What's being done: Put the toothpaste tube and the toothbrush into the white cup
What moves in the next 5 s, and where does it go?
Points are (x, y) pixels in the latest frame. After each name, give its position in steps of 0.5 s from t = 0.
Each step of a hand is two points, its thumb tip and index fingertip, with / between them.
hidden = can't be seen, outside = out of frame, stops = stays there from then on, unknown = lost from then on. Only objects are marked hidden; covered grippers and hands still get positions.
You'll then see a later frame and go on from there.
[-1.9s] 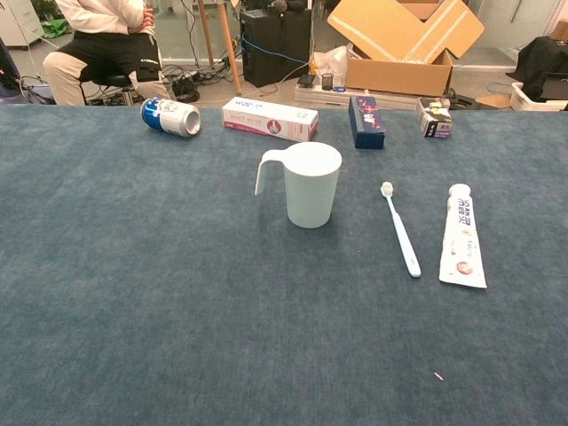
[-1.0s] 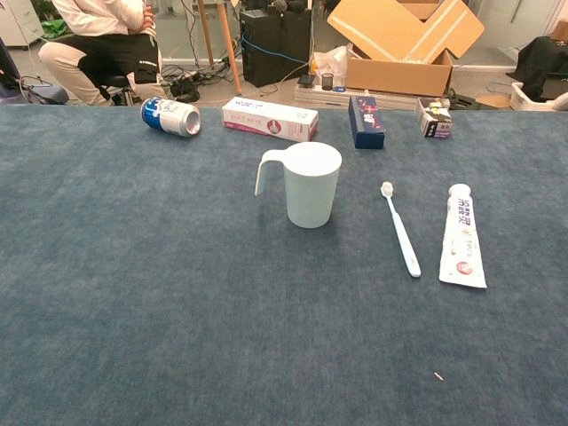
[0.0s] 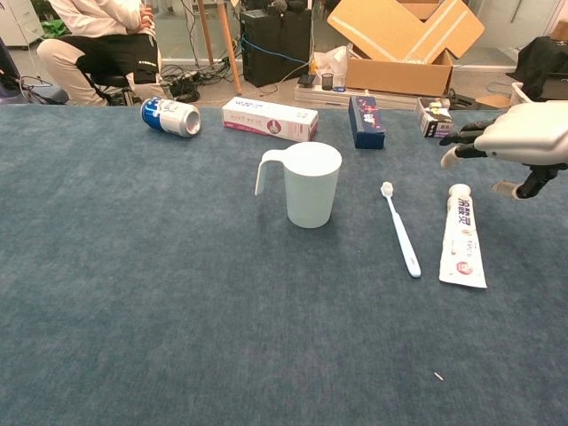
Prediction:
white toothpaste tube: (461, 238) (461, 238) (461, 240) (471, 234) (471, 234) (471, 234) (471, 234) (471, 235) (468, 235) (472, 230) (473, 210)
white and black robot hand: (494, 187)/(444, 165) (474, 197)/(431, 188) (491, 204)/(458, 204) (540, 205)/(511, 211) (504, 227)/(466, 202) (477, 243)/(440, 205) (459, 249)/(433, 217) (450, 253)/(430, 223) (443, 251)/(427, 224) (446, 239)/(431, 214) (456, 209)/(441, 181)

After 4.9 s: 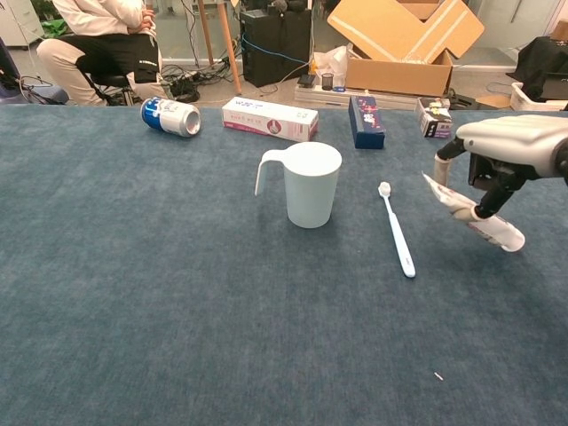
white toothpaste tube: (476, 217) (461, 185) (458, 174) (445, 122) (402, 72) (356, 67) (318, 75) (317, 99) (321, 135) (319, 157) (315, 158)
white and black robot hand: (454, 215)/(440, 187) (461, 184)/(446, 157) (464, 171)/(447, 144) (454, 121)/(438, 92) (413, 61)/(396, 30) (363, 57)/(347, 27) (321, 70)/(308, 42) (321, 97)/(309, 69) (325, 130)/(313, 103) (323, 152)/(313, 127) (323, 147)/(316, 127)

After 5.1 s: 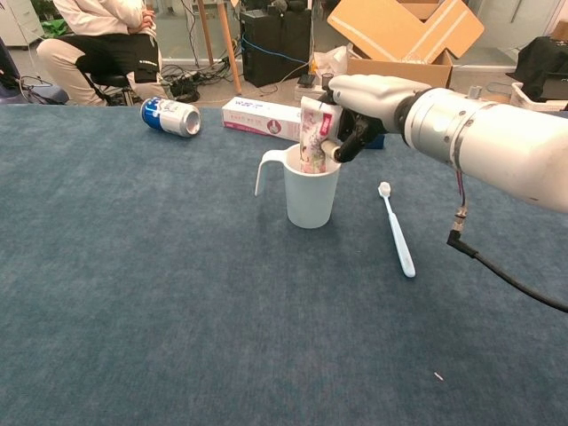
white and black robot hand: (323, 146)/(317, 127) (325, 144)/(319, 125) (330, 154)/(319, 130) (334, 160)/(323, 125) (342, 162)/(323, 120) (395, 147)/(367, 99) (461, 121)/(427, 116) (452, 149)/(424, 168) (422, 182)/(400, 199) (404, 197)/(384, 213) (397, 205)/(379, 220)

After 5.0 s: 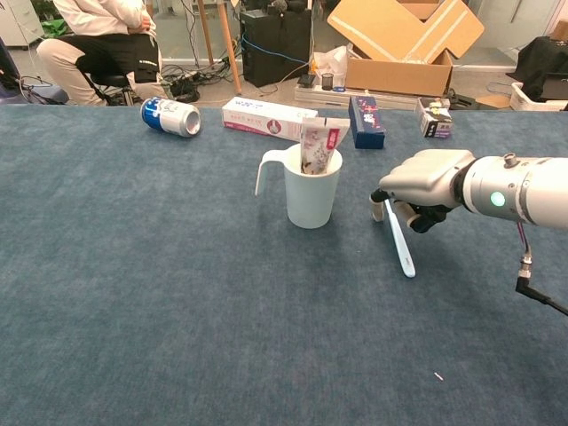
light blue toothbrush: (397, 231) (403, 230) (421, 231) (420, 231) (420, 231) (420, 231) (420, 231) (420, 231) (420, 231) (421, 231) (429, 235)
white and black robot hand: (397, 205)/(379, 220) (414, 203)/(397, 218) (439, 203)/(422, 220) (430, 215)/(409, 215) (431, 236)/(406, 220) (432, 260)/(407, 237) (418, 265)/(397, 246) (410, 264)/(393, 250) (408, 265)/(393, 252) (407, 265)/(395, 253) (408, 264)/(402, 252)

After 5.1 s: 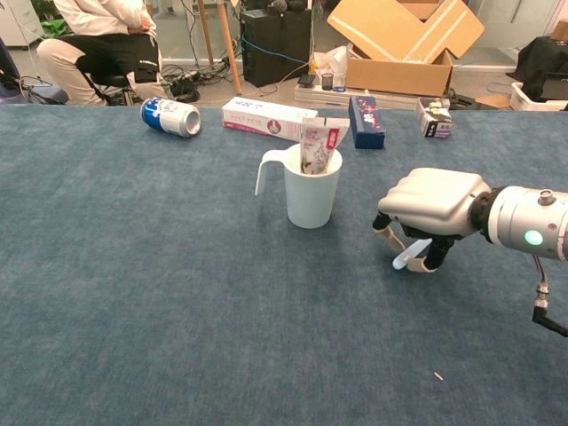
light blue toothbrush: (431, 236) (445, 225) (450, 219) (452, 190) (441, 130) (413, 71) (361, 61) (328, 69) (315, 86) (314, 110) (320, 137)
white and black robot hand: (408, 264)/(403, 251) (417, 241)/(414, 229) (425, 229)/(424, 218) (429, 195)/(428, 183) (422, 125)/(422, 112) (399, 51)/(404, 30) (351, 33)/(356, 11) (318, 36)/(326, 14) (307, 51)/(314, 30) (305, 75)/(311, 56) (312, 100)/(317, 83)

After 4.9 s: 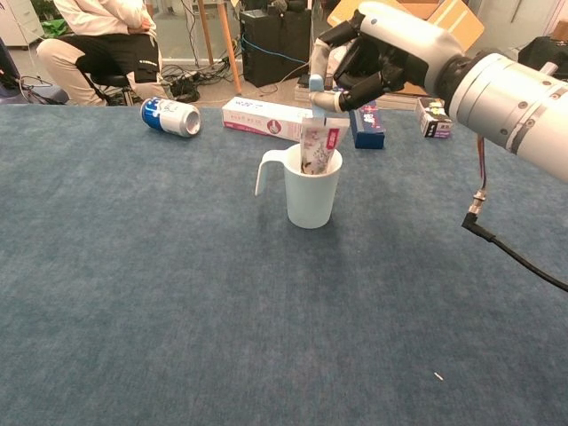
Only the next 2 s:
light blue toothbrush: (319, 132) (324, 154) (335, 161) stops
white and black robot hand: (311, 97)/(316, 80) (318, 115)/(322, 97) (340, 110)/(333, 81) (411, 118)/(392, 72) (556, 153)/(515, 92)

